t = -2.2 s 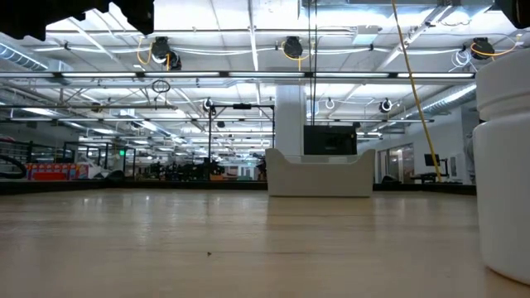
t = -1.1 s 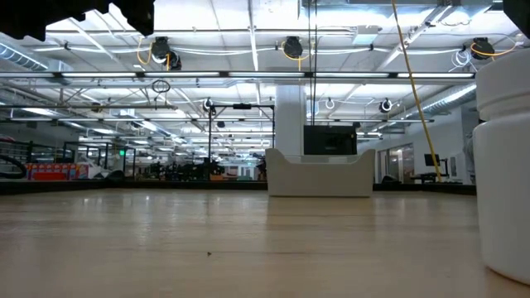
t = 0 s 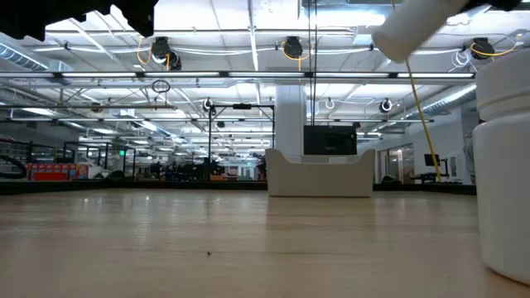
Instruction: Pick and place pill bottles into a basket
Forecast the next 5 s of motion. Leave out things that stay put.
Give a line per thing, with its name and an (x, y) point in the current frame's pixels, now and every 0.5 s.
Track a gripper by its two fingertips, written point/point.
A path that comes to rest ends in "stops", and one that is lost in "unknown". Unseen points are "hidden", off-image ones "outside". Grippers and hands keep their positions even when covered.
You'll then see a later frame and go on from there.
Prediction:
white pill bottle: (418, 21) hidden hidden (314, 13) (314, 45) (320, 89) (331, 115) (338, 137) (338, 156) (339, 170) (339, 173)
robot's right gripper: outside/(426, 7) outside outside outside (316, 41)/(323, 46) (320, 83)/(326, 86) (339, 102)/(345, 106) (340, 124)/(347, 128) (340, 146)/(346, 149) (339, 156)/(346, 158) (343, 163)/(349, 164)

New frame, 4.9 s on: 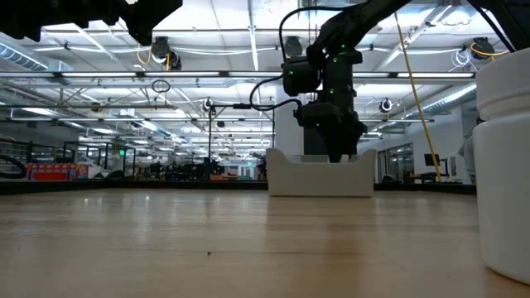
robot's left gripper: outside outside (181, 1)/outside (181, 1)/outside (181, 1)/outside (180, 1)/outside outside outside outside outside outside
robot's right gripper: (341, 161)/(347, 163) (341, 163)/(349, 165) (346, 164)/(354, 166) (343, 129)/(351, 134) (322, 5)/(326, 28) outside outside outside outside outside outside

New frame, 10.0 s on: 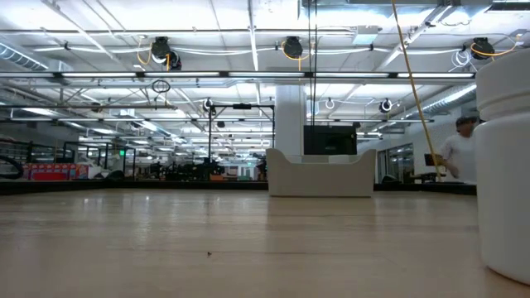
white pill bottle: hidden (267, 27) (289, 68) (297, 111) (299, 141) (301, 157) (304, 173) stops
robot's left gripper: outside (261, 22)/(262, 8) (289, 57)/(292, 47) (299, 108)/(302, 102) (302, 133)/(304, 129) (304, 151)/(306, 148) (307, 161)/(309, 159) (307, 161)/(309, 158) (308, 161)/(311, 157) (308, 112)/(312, 106) outside

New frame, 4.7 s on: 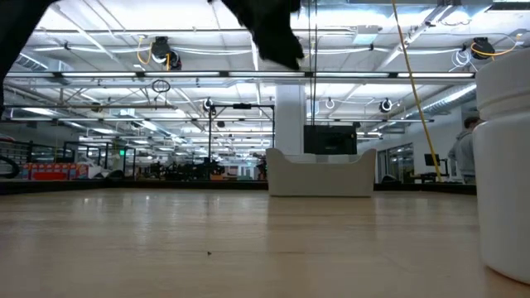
robot's left gripper: (300, 71)/(303, 61) outside outside outside outside outside outside stops
robot's right gripper: outside outside outside outside outside outside outside outside outside outside/(433, 20) outside/(459, 43)

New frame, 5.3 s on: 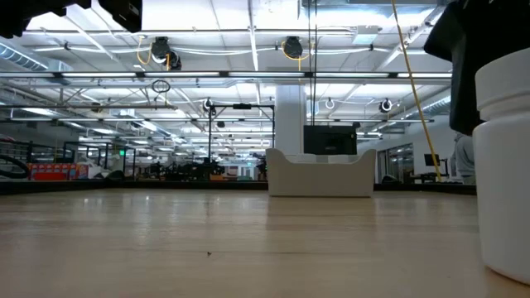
white pill bottle: (515, 166) (515, 166) (513, 166) (470, 114) (348, 15) hidden hidden (346, 13) (327, 10) (314, 2) hidden
robot's right gripper: outside/(473, 70) outside/(478, 90) outside/(503, 104) outside/(468, 71) outside outside outside (344, 3)/outside (317, 7)/(328, 6) outside outside

